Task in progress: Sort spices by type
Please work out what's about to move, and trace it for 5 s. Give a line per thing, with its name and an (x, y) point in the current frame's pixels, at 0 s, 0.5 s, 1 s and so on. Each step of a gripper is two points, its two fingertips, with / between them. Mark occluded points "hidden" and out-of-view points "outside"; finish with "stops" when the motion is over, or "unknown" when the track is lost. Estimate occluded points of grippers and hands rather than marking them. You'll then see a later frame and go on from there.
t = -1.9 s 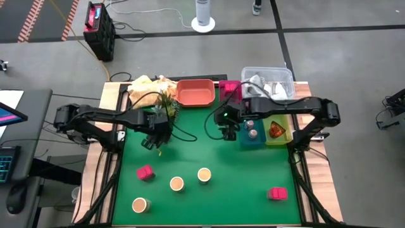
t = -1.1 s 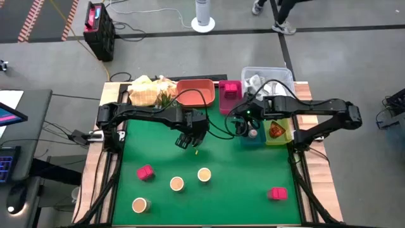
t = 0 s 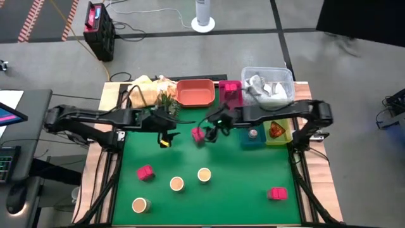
pink spice box: (198, 135) (198, 135) (198, 135) hidden hidden hidden hidden (230, 100) (230, 99) (230, 98) hidden
robot's left gripper: (179, 121)/(180, 133) (176, 128)/(176, 140) (173, 134)/(171, 145) (170, 135)/(168, 147) (172, 131)/(171, 143) (177, 137)/(175, 149) (170, 130)/(170, 142) (168, 129)/(168, 141) (167, 130)/(167, 141) (164, 130)/(164, 142) (156, 150)/(156, 161)
robot's right gripper: (203, 129)/(208, 118) (191, 132)/(199, 123) (192, 133)/(202, 125) (193, 139)/(202, 131) (202, 138)/(205, 131) (224, 110)/(225, 101) (230, 98)/(231, 90) (229, 101)/(230, 92) (231, 99)/(232, 90) (233, 99)/(234, 88) (217, 96)/(222, 85)

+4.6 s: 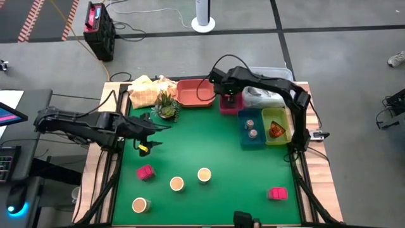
pink spice box: (145, 172) hidden (145, 172) (145, 172) (145, 172) (146, 172) hidden hidden (183, 135) stops
robot's left gripper: (162, 132)/(162, 143) (156, 153)/(156, 164) (149, 160)/(152, 171) (148, 164)/(152, 176) (145, 162)/(150, 177) (143, 164)/(148, 177) (153, 156)/(155, 164) (178, 132)/(179, 140) (189, 130)/(189, 140) (185, 125)/(184, 137) (169, 122)/(170, 134)
robot's right gripper: (230, 99)/(232, 88) (215, 96)/(220, 86) (210, 105)/(217, 95) (208, 118)/(214, 106) (209, 121)/(215, 110) (209, 123)/(214, 112) (211, 122)/(216, 110) (219, 109)/(224, 97) (221, 111)/(226, 99) (214, 119)/(219, 107) (188, 136)/(189, 124)

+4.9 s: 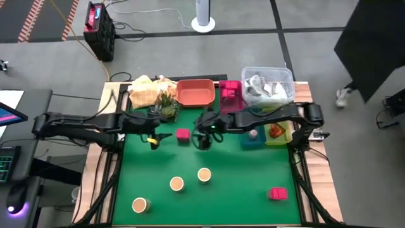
pink spice box: (183, 135) (183, 135) (183, 134) (188, 129) (204, 119) (235, 108) (232, 106) hidden hidden hidden (234, 103)
robot's left gripper: (171, 123)/(173, 134) (167, 124)/(168, 136) (167, 124)/(168, 136) (166, 124)/(167, 136) (164, 126)/(165, 137) (165, 125)/(166, 137) (165, 125)/(166, 137) (165, 131)/(165, 142) (164, 134)/(165, 145) (164, 129)/(165, 140) (164, 128)/(165, 140)
robot's right gripper: (192, 135)/(194, 123) (178, 136)/(178, 124) (181, 138)/(182, 124) (184, 138)/(184, 129) (204, 119)/(205, 109) (224, 104)/(227, 95) (225, 106)/(228, 96) (224, 109)/(228, 96) (232, 148)/(234, 134) (256, 187)/(258, 172) (272, 202)/(275, 183)

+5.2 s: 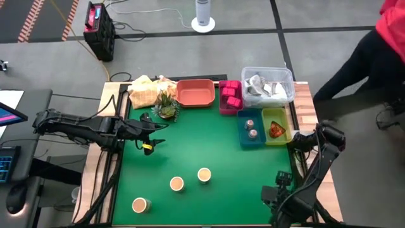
pink spice box: hidden hidden hidden hidden (224, 106) (223, 92) (222, 89) (223, 91) (223, 92) (224, 97) (224, 98)
robot's right gripper: (276, 202)/(279, 183) (278, 201)/(281, 183) (275, 195)/(277, 182) (260, 178)/(259, 168) (226, 128)/(230, 119) (218, 89)/(226, 85) (215, 89)/(223, 85) (221, 88)/(229, 84) (224, 91)/(233, 90) (222, 97)/(232, 95) (221, 92)/(234, 88)

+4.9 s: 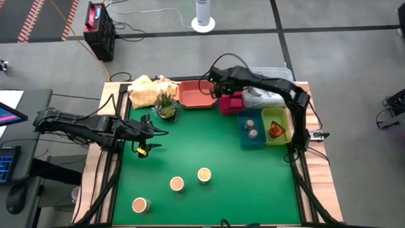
robot's left gripper: (162, 132)/(162, 145) (162, 132)/(162, 145) (162, 132)/(162, 145) (162, 132)/(161, 145) (161, 133)/(161, 145) (161, 133)/(162, 145) (162, 136)/(162, 148) (163, 147)/(161, 160) (164, 156)/(161, 169) stops
robot's right gripper: (220, 94)/(233, 91) (225, 97)/(237, 91) (224, 96)/(234, 89) (220, 91)/(230, 84) (219, 89)/(227, 80) (210, 124)/(216, 112) (202, 155)/(206, 141) (202, 172)/(205, 156) (199, 182)/(201, 163) stops

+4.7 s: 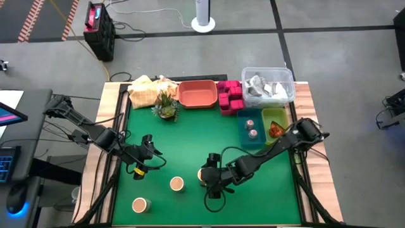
paper cup of spice: (204, 175) (204, 174) (204, 172) (204, 171) (201, 160) (199, 145) (197, 116) (196, 91) (197, 87) (199, 90) (201, 92)
robot's left gripper: (162, 156)/(160, 169) (162, 156)/(160, 169) (162, 156)/(160, 169) (162, 156)/(159, 169) (162, 154)/(160, 167) (163, 147)/(163, 160) (165, 143)/(166, 157) (166, 143)/(166, 156) (169, 142)/(169, 155) (169, 138)/(169, 152) (168, 142)/(167, 155)
robot's right gripper: (201, 185)/(202, 167) (200, 182)/(201, 168) (201, 181)/(201, 167) (201, 177)/(202, 164) (196, 165)/(198, 152) (194, 154)/(197, 142) (187, 118)/(193, 107) (188, 87)/(196, 78) (191, 86)/(198, 79) (194, 93)/(201, 87) (195, 96)/(203, 86)

